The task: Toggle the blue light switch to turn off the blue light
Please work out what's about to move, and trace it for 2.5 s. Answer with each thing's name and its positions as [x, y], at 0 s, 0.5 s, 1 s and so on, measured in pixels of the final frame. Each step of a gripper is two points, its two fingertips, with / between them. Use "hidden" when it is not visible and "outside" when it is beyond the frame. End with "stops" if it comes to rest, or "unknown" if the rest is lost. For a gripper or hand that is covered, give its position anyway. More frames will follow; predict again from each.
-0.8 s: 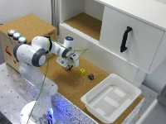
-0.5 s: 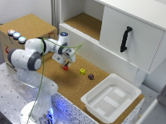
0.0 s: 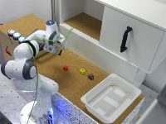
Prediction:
gripper: [63, 49]/[55, 46] [50, 36]/[40, 36] [35, 26]/[26, 28] [22, 24]/[16, 26] [17, 27]/[16, 28] [17, 30]/[17, 30]

